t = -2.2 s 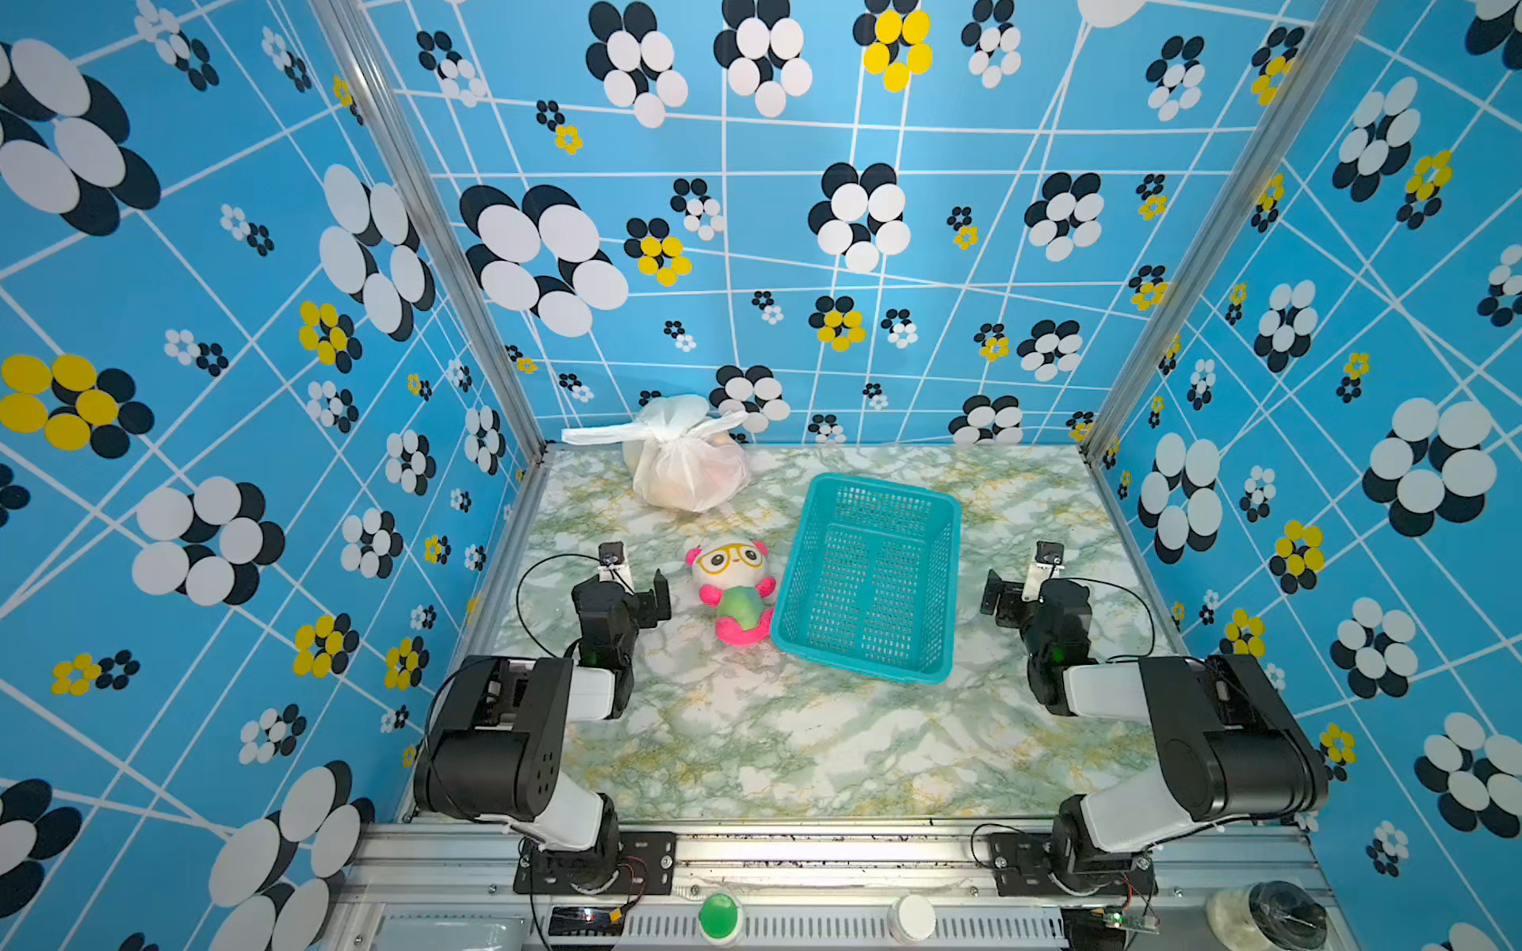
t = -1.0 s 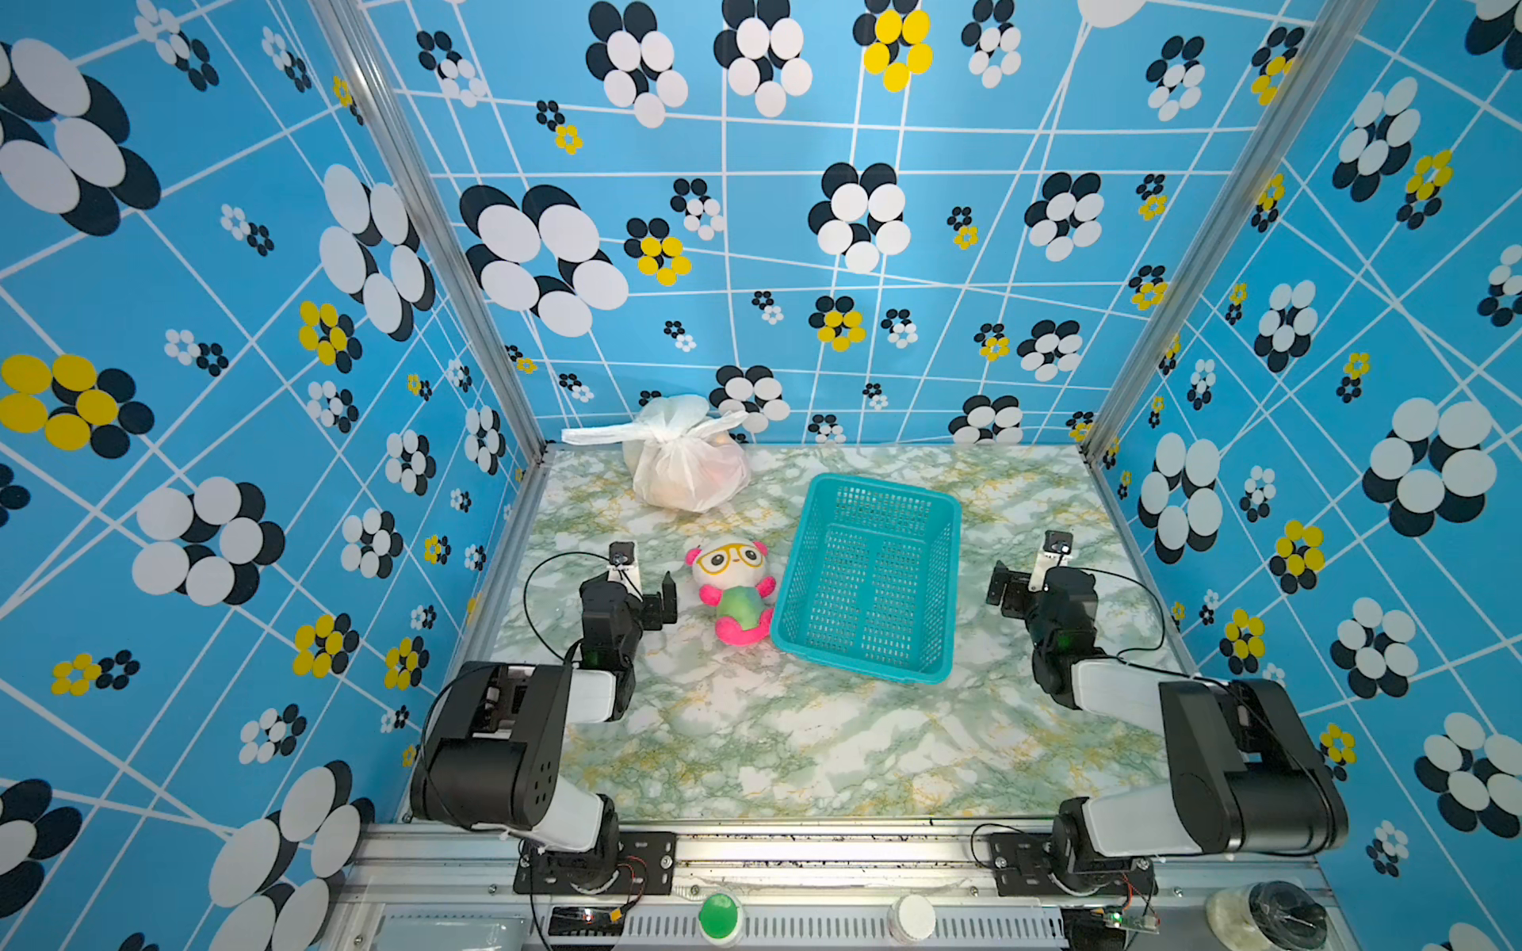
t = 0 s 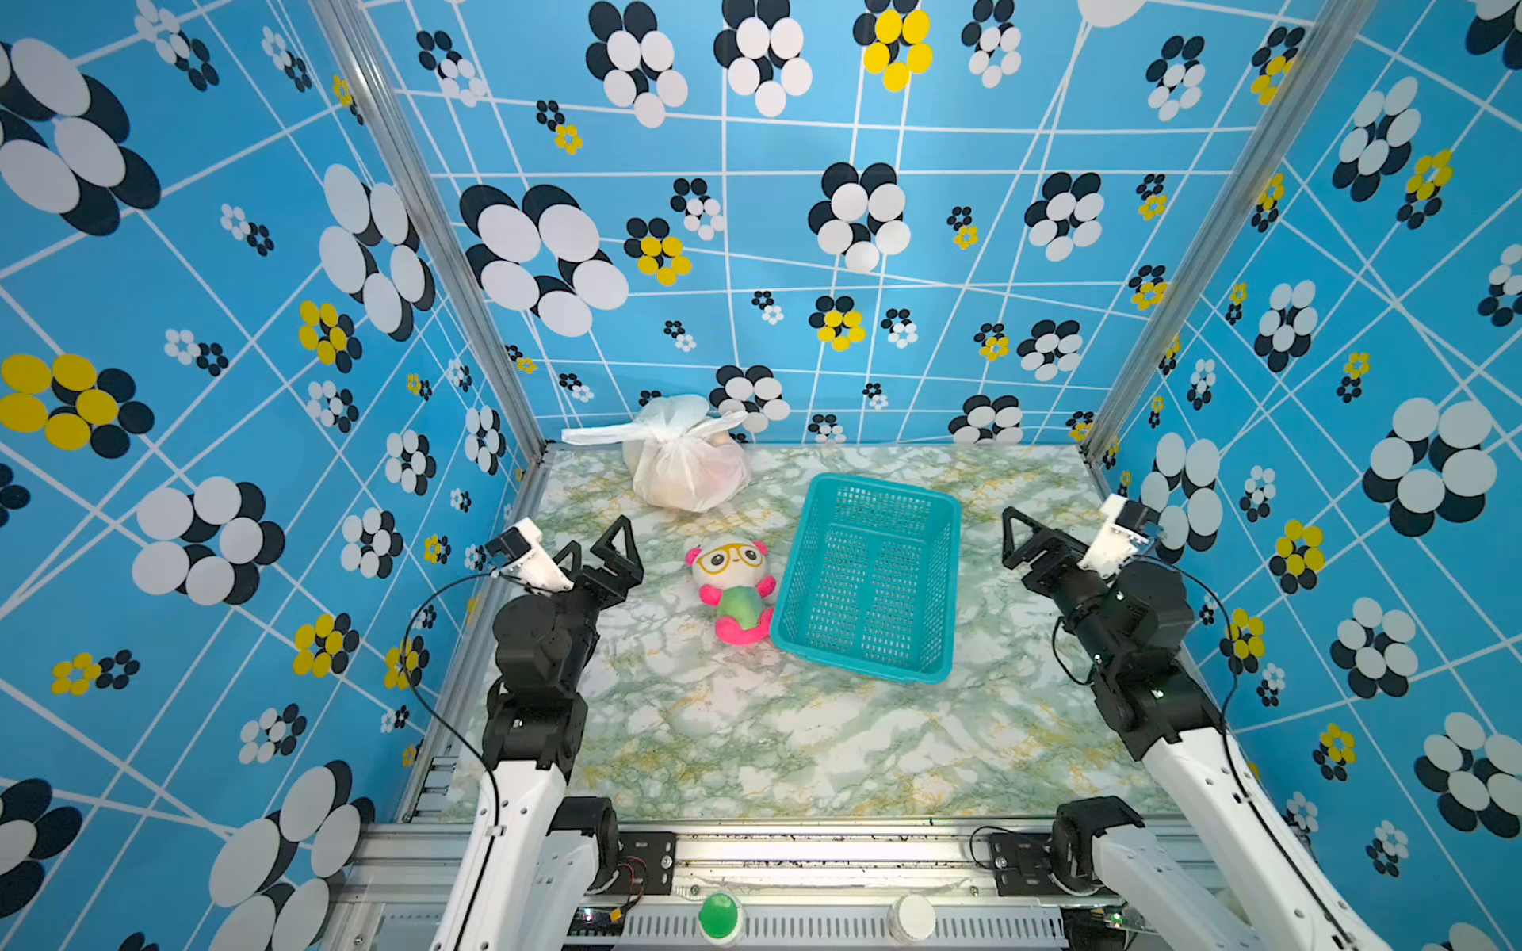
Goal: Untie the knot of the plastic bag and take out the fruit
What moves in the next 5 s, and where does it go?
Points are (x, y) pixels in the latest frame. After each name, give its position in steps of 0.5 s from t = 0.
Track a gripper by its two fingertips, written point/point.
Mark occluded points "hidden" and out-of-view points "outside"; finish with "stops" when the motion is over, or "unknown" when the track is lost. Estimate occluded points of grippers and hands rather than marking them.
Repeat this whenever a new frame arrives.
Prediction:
white plastic bag: (687, 456) (687, 456) (687, 456) (691, 458) (696, 459) (726, 469) (768, 484) (808, 497) (820, 529) (823, 557) (823, 559)
teal plastic basket: (868, 575) (868, 575) (868, 575) (910, 582) (929, 583) (935, 582) (959, 589) (996, 599) (1014, 603) stops
robot's left gripper: (579, 543)/(626, 519) (647, 473)/(692, 452) (660, 471)/(707, 456) (655, 462)/(703, 449) (675, 463)/(694, 459) (723, 464)/(724, 464) (773, 464)/(775, 465) (818, 476)/(819, 476) (821, 531)/(821, 532) (783, 521)/(794, 524) (794, 520)/(795, 521)
robot's right gripper: (1005, 512)/(1049, 532) (935, 539)/(985, 552) (943, 558)/(972, 565) (997, 576)/(1012, 581) (1022, 576)/(1049, 588) (894, 510)/(934, 514) (840, 518)/(872, 516) (911, 561)/(944, 562) (938, 544)/(981, 551) (887, 510)/(932, 514) (843, 481)/(881, 477)

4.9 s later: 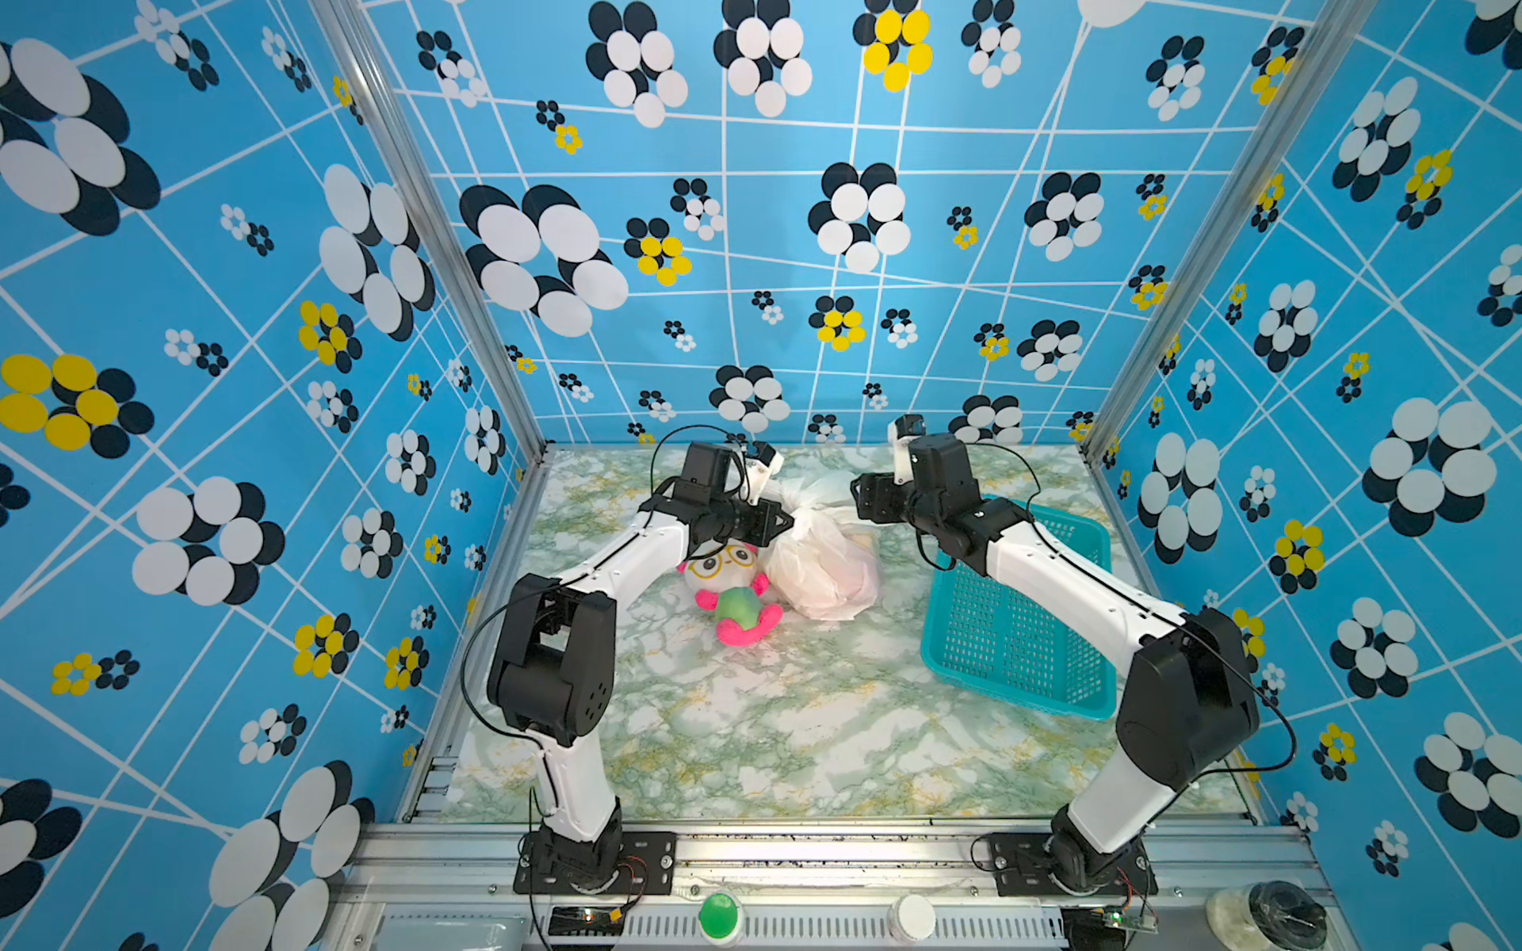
robot's left gripper: (793, 522)/(793, 523) (798, 520)/(799, 521) (803, 524)/(804, 524) (803, 526)/(804, 526) (805, 527)/(807, 528) (811, 529)/(812, 530) (809, 532)/(809, 532) (807, 530)/(807, 530) (797, 516)/(798, 516) (797, 517)/(798, 518) (794, 515)/(833, 538)
robot's right gripper: (852, 485)/(892, 483) (825, 486)/(860, 479) (812, 489)/(827, 484) (816, 508)/(845, 500) (825, 512)/(855, 502) (817, 504)/(850, 492) (813, 512)/(844, 499) (853, 500)/(854, 500) (890, 503)/(891, 503) (870, 518)/(891, 512) (862, 514)/(895, 501)

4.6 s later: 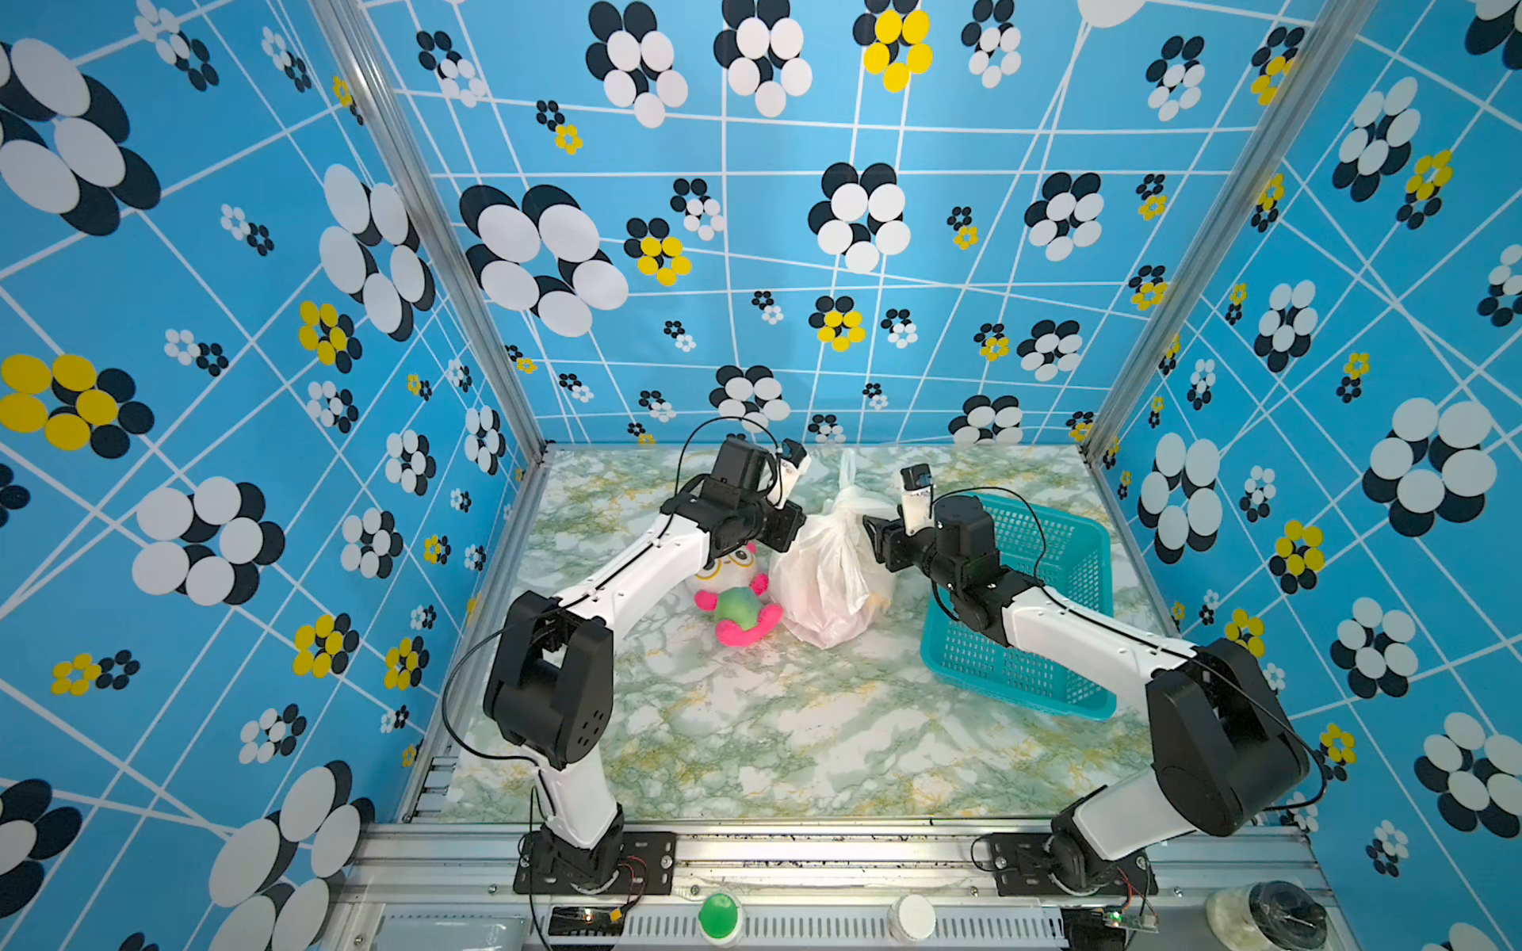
white plastic bag: (830, 571) (830, 574) (830, 574) (830, 572) (832, 570) (839, 567) (846, 562) (847, 553) stops
robot's left gripper: (797, 517)/(806, 522) (800, 517)/(840, 542) (821, 519)/(847, 535) (834, 529)/(835, 529) (833, 528)/(834, 528) (813, 521)/(814, 522) (807, 516)/(809, 517) (792, 510)/(793, 510) (775, 498)/(777, 498) (767, 494)/(769, 495) (763, 491)/(764, 491)
robot's right gripper: (864, 519)/(896, 508) (860, 515)/(893, 501) (872, 505)/(873, 505) (870, 509)/(871, 508) (886, 506)/(887, 506) (907, 503)/(907, 503) (923, 503)/(923, 503) (947, 507)/(947, 507) (963, 517)/(963, 517) (977, 525)/(977, 526) (985, 527)/(985, 527)

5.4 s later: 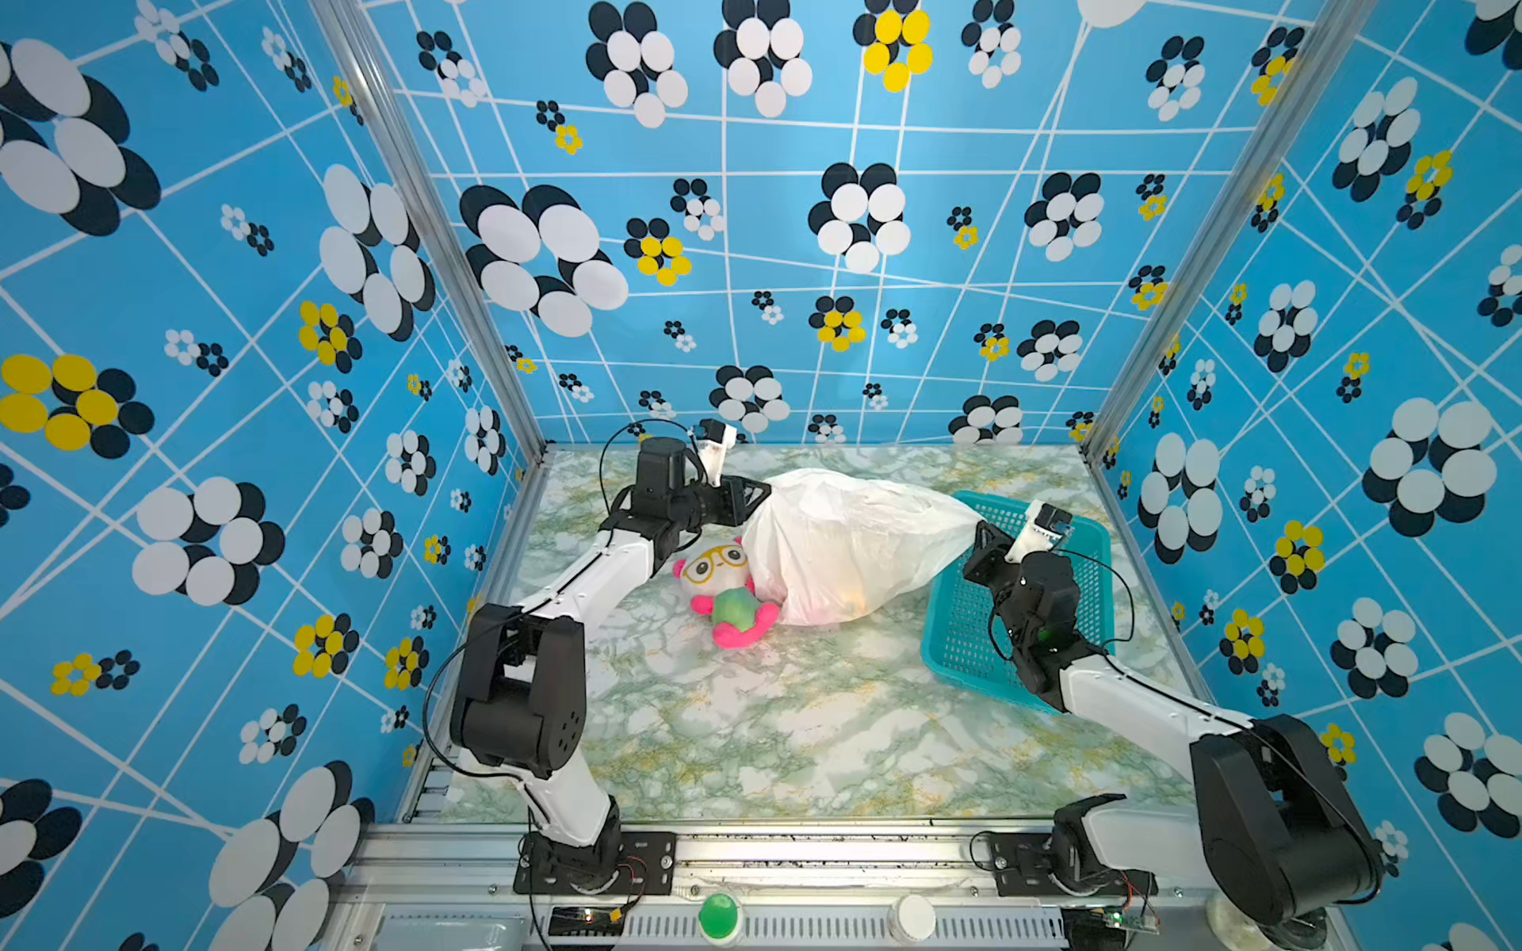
white plastic bag: (847, 542) (846, 555) (847, 556) (848, 556) (851, 555) (851, 559) (851, 558) (849, 547) (828, 484) (787, 467) (787, 504)
pink panda plush toy: (725, 592) (730, 592) (730, 592) (730, 592) (728, 593) (723, 597) (723, 597) (719, 595) (696, 579) stops
robot's left gripper: (762, 489)/(772, 489) (778, 496)/(826, 516) (786, 490)/(835, 511) (817, 504)/(819, 504) (799, 502)/(801, 503) (815, 505)/(816, 506) (815, 505)/(817, 506) (809, 501)/(811, 501) (798, 399)/(799, 399) (812, 460)/(813, 460) (826, 491)/(862, 513)
robot's right gripper: (980, 523)/(987, 526) (923, 476)/(963, 479) (900, 503)/(931, 502) (932, 506)/(933, 506) (955, 508)/(957, 509) (913, 475)/(956, 478) (891, 476)/(926, 480) (915, 460)/(915, 460) (925, 361)/(925, 362) (919, 426)/(919, 426) (924, 468)/(945, 474)

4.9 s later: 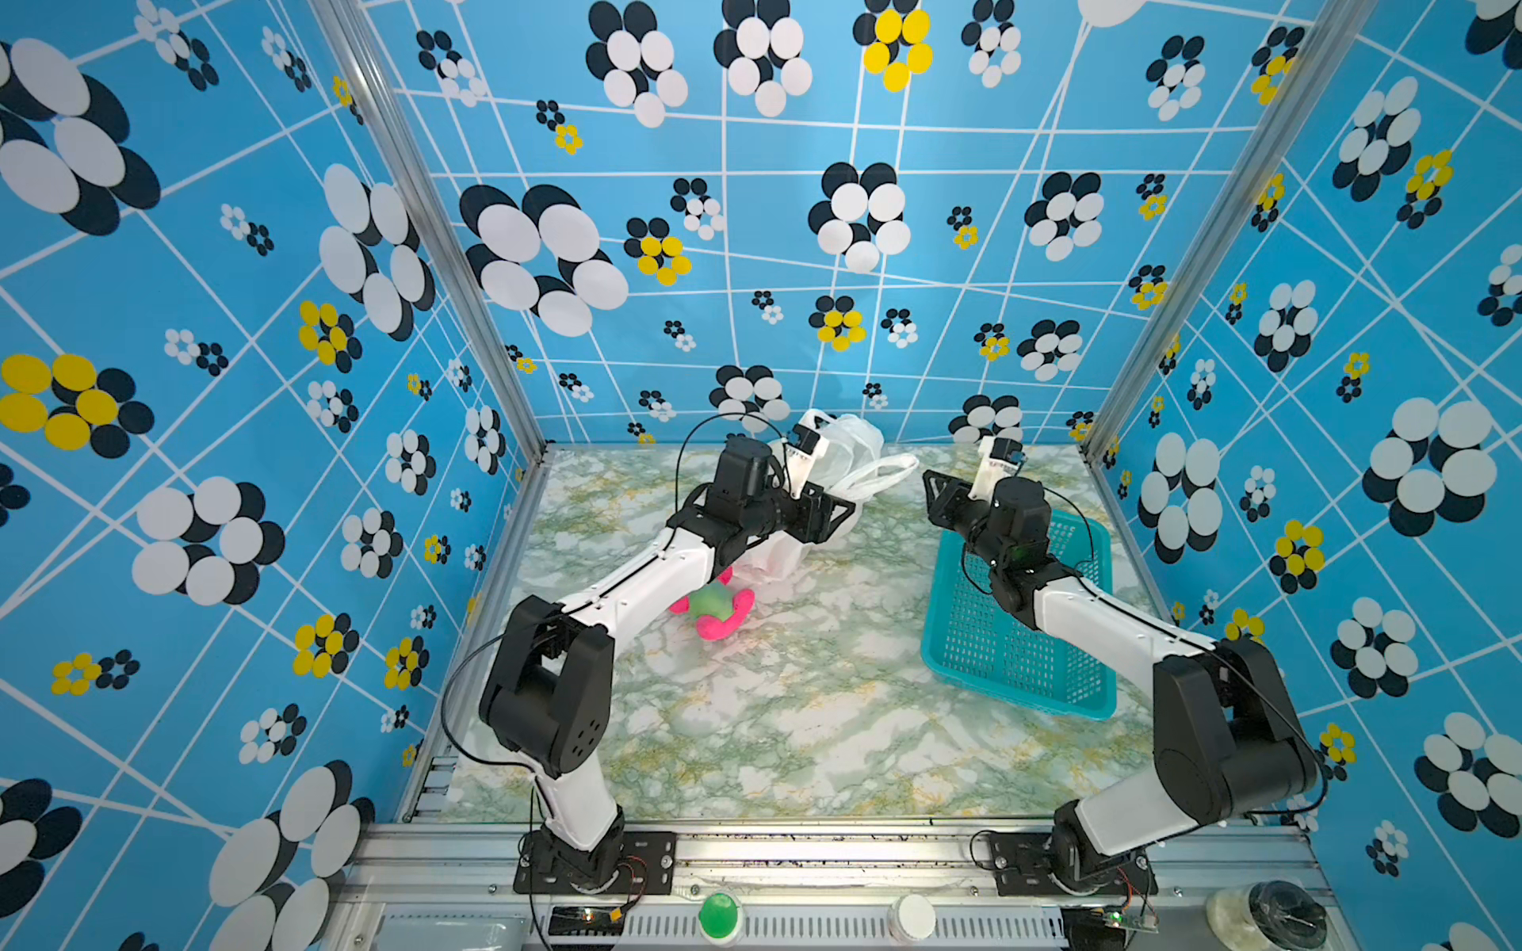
white plastic bag: (787, 504) (787, 502) (787, 502) (787, 502) (787, 506) (792, 515) (801, 527) (803, 524) (806, 525) (813, 521) (818, 517)
robot's left gripper: (824, 492)/(855, 509) (789, 438)/(845, 461) (782, 451)/(836, 467) (782, 452)/(836, 468) (782, 465)/(834, 480) (792, 495)/(841, 512) (797, 533)/(843, 554) (790, 518)/(838, 548) (816, 512)/(818, 513) (823, 477)/(824, 478) (816, 473)/(818, 474)
robot's right gripper: (925, 473)/(938, 477) (890, 462)/(928, 469) (867, 462)/(900, 475) (859, 461)/(890, 476) (838, 502)/(839, 501) (833, 571)/(833, 570) (830, 623)/(835, 600) (864, 577)/(897, 544) (917, 501)/(960, 495) (869, 487)/(909, 483) (885, 495)/(885, 495)

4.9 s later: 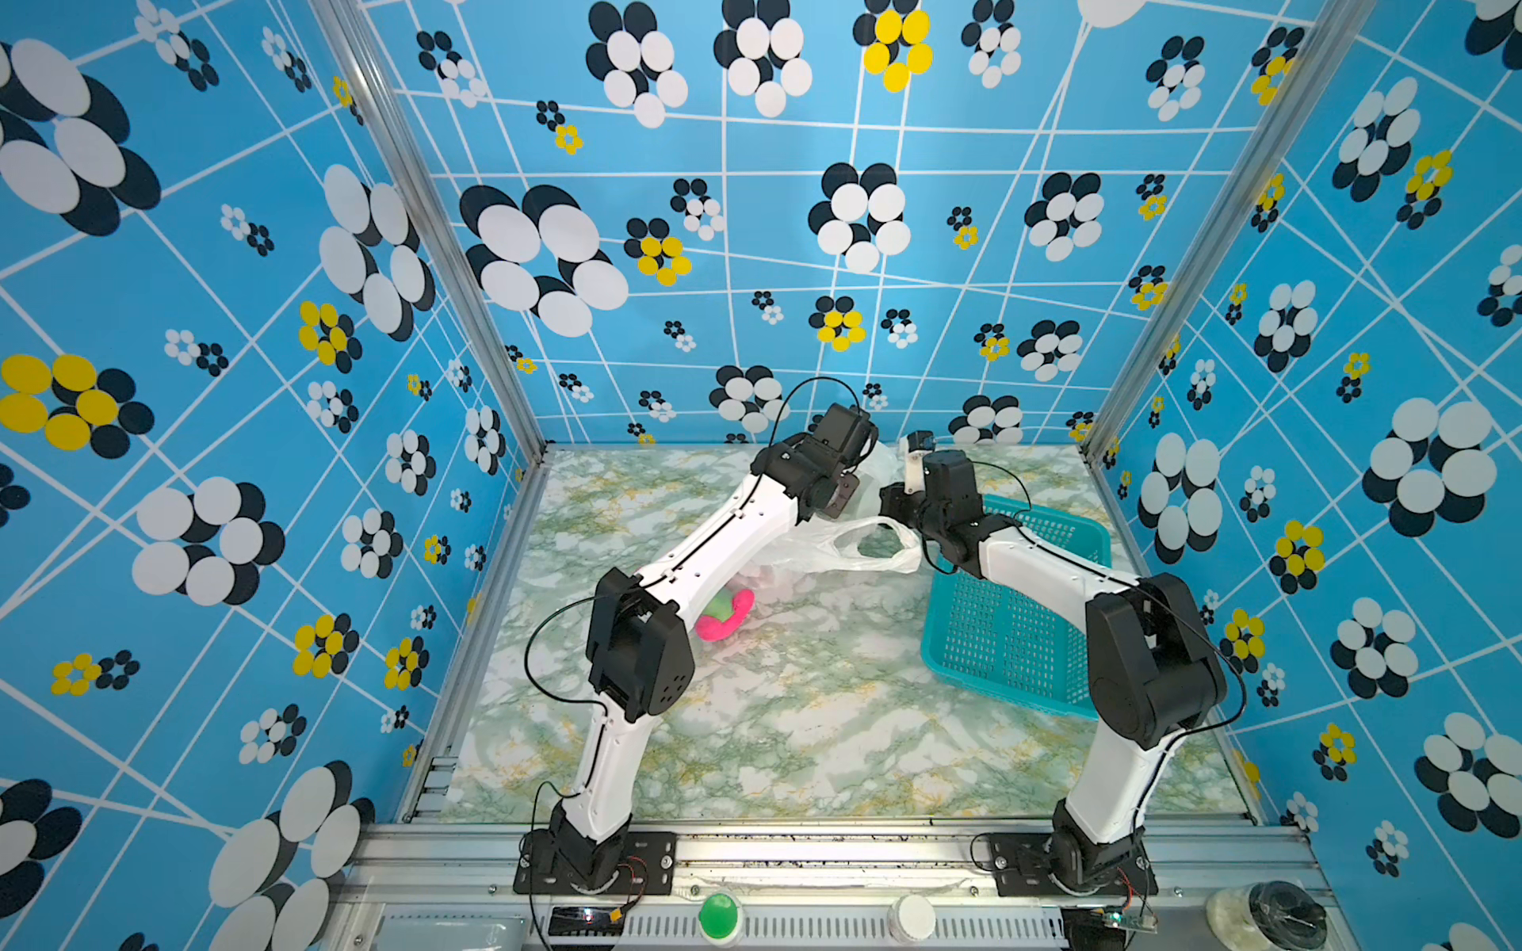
white plastic bag: (818, 521) (821, 492) (825, 475) (814, 468) (830, 506) (837, 521) (832, 529) (830, 517) (827, 504) (826, 494) (836, 525)
robot's left gripper: (818, 477)/(820, 478) (800, 383)/(802, 383) (809, 342)/(810, 343) (818, 339)/(820, 340) (842, 441)/(843, 442) (809, 476)/(851, 513) (825, 437)/(864, 482) (825, 433)/(835, 447) (820, 372)/(822, 374) (861, 398)/(861, 399) (836, 489)/(837, 490)
robot's right gripper: (881, 492)/(882, 492) (906, 506)/(907, 507) (898, 500)/(922, 505) (884, 499)/(919, 502) (886, 513)/(924, 508) (927, 506)/(928, 506) (925, 505)/(926, 505) (924, 505)/(925, 505) (882, 494)/(883, 493) (876, 501)/(902, 497) (908, 534)/(947, 524)

